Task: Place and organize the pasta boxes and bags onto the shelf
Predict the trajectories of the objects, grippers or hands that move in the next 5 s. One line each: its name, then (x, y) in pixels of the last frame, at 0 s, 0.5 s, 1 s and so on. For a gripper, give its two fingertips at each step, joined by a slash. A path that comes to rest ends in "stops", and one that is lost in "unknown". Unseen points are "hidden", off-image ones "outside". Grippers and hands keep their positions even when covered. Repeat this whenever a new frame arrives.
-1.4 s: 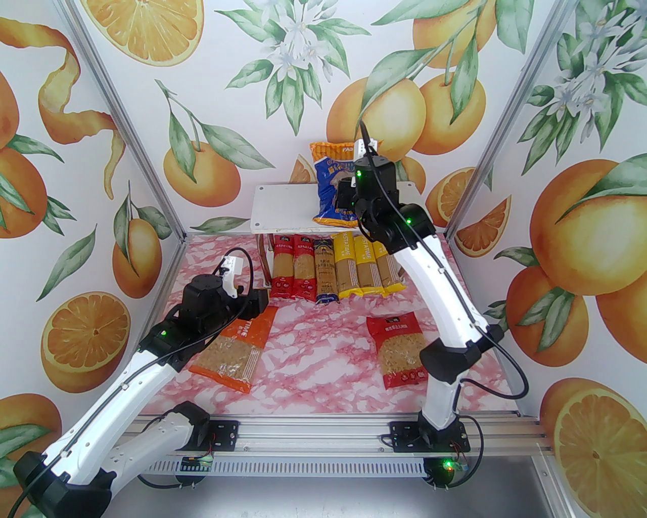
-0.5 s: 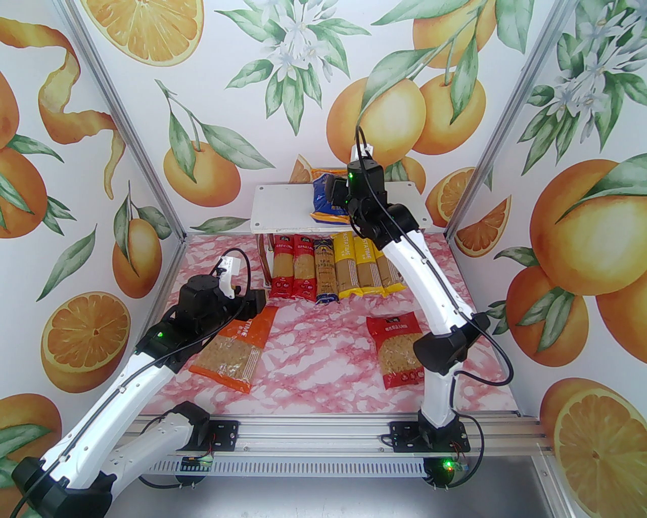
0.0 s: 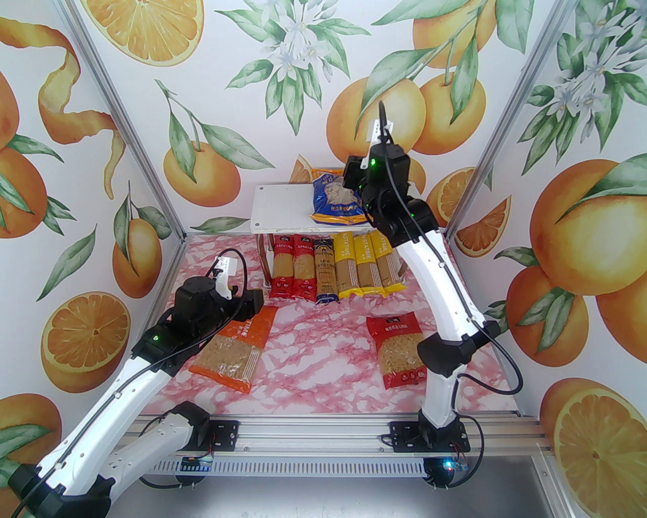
left gripper: (231, 292)/(262, 297) (231, 292)/(261, 297) (230, 292)/(260, 297) (229, 292)/(259, 297) (225, 291)/(255, 296) (223, 290)/(253, 295) (222, 290)/(253, 294) (221, 291)/(252, 296) (223, 307)/(253, 312) (227, 311)/(257, 316) (228, 312)/(259, 317)
right gripper: (348, 165)/(376, 168) (340, 175)/(365, 176) (333, 184)/(353, 184) (327, 191)/(343, 189) (327, 185)/(341, 182) (332, 182)/(344, 178) (317, 213)/(327, 207) (316, 194)/(329, 189) (368, 271)/(388, 268) (384, 337)/(410, 335) (376, 348)/(405, 346)

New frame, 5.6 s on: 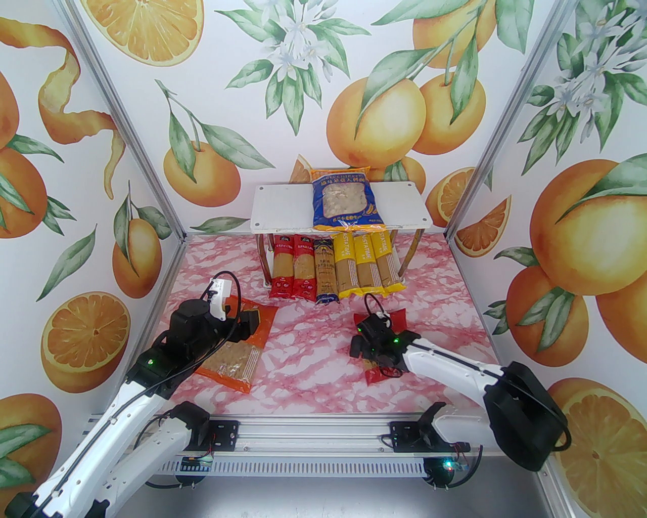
red pasta bag: (383, 345) (371, 343) (362, 341) (362, 341) (361, 340) (363, 342) (375, 346) (414, 297) (417, 236) (409, 187) (401, 195)
left gripper: (228, 313)/(259, 318) (228, 313)/(258, 318) (227, 313)/(258, 318) (226, 313)/(256, 318) (225, 313)/(256, 318) (225, 313)/(256, 318) (225, 312)/(256, 317) (225, 305)/(257, 310) (224, 302)/(255, 307) stops
right gripper: (354, 347)/(382, 345) (342, 339)/(371, 337) (333, 334)/(363, 332) (336, 340)/(365, 339) (342, 339)/(364, 338) (352, 343)/(366, 342) (367, 345)/(380, 344) (410, 305)/(424, 304) (411, 242)/(425, 241) (400, 187)/(414, 187) (390, 189)/(407, 190)

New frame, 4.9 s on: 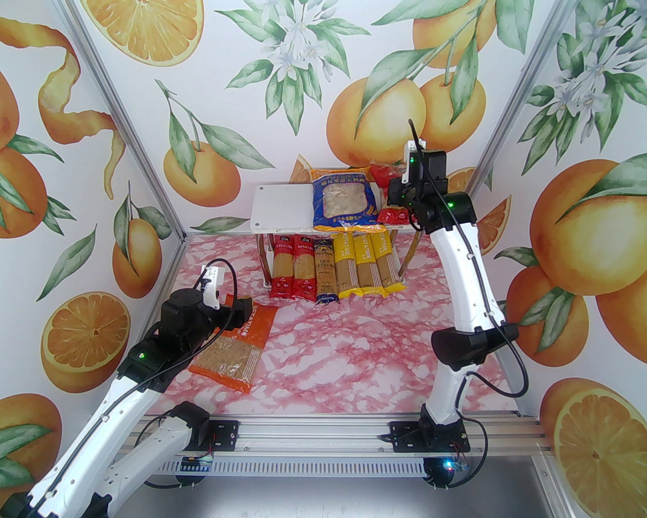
left gripper: (221, 299)/(252, 305) (220, 299)/(251, 305) (219, 299)/(250, 304) (218, 299)/(248, 303) (218, 298)/(248, 303) (219, 299)/(250, 304) (216, 305)/(247, 311) (221, 320)/(251, 325) (225, 335)/(256, 340) (228, 332)/(253, 337) (230, 329)/(250, 333)
right gripper: (391, 191)/(405, 191) (385, 181)/(411, 183) (385, 183)/(408, 184) (385, 185)/(405, 185) (383, 191)/(400, 190) (382, 188)/(400, 187) (396, 165)/(418, 165) (390, 243)/(413, 240) (383, 322)/(406, 316) stops

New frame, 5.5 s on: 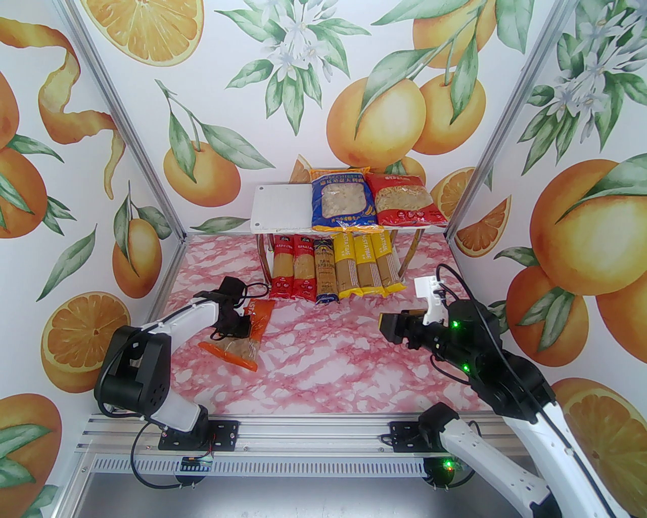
orange pasta bag: (241, 332) (238, 328) (220, 288) (209, 249) (230, 214) (276, 186) (287, 183) (288, 186) (288, 189) stops
left gripper: (233, 326)/(247, 330) (228, 321)/(243, 325) (207, 285)/(221, 288) (195, 248)/(209, 250) (217, 212)/(231, 214) (262, 184)/(276, 186) (274, 181)/(288, 183) (277, 183)/(291, 185) (279, 186)/(294, 188) (273, 176)/(295, 177) (265, 162)/(296, 162)
right gripper: (381, 323)/(405, 316) (383, 320)/(408, 314) (383, 317)/(409, 311) (381, 310)/(408, 304) (368, 296)/(394, 291) (363, 293)/(389, 289) (364, 294)/(390, 290) (366, 295)/(392, 291) (368, 295)/(395, 291) stops

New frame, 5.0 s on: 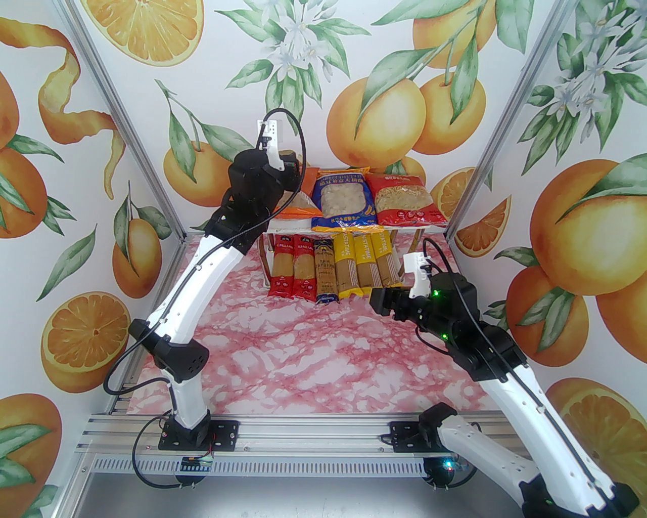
left gripper: (265, 162)/(296, 162) (278, 173)/(306, 174) (276, 187)/(303, 188) (276, 184)/(304, 186) (277, 178)/(305, 180) (257, 163)/(288, 164) (229, 170)/(261, 170) (221, 226)/(251, 225) (187, 274)/(217, 272) (200, 288)/(227, 287) (213, 291)/(241, 292)
right gripper: (371, 297)/(397, 293) (372, 298)/(398, 294) (373, 298)/(399, 294) (374, 298)/(400, 294) (375, 298)/(401, 294) (374, 298)/(401, 294) (376, 297)/(402, 293) (387, 299)/(413, 297) (400, 304)/(428, 306) stops

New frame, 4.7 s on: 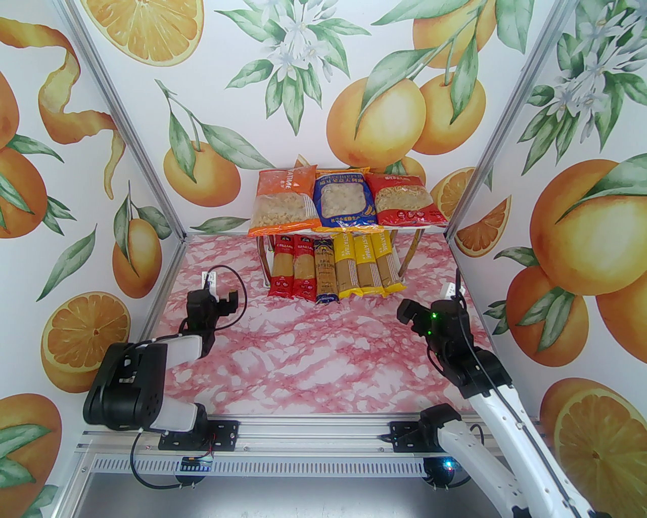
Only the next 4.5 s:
right gripper: (400, 307)/(429, 309) (403, 308)/(432, 310) (402, 300)/(438, 308) (400, 293)/(442, 306) (396, 290)/(437, 300) stops

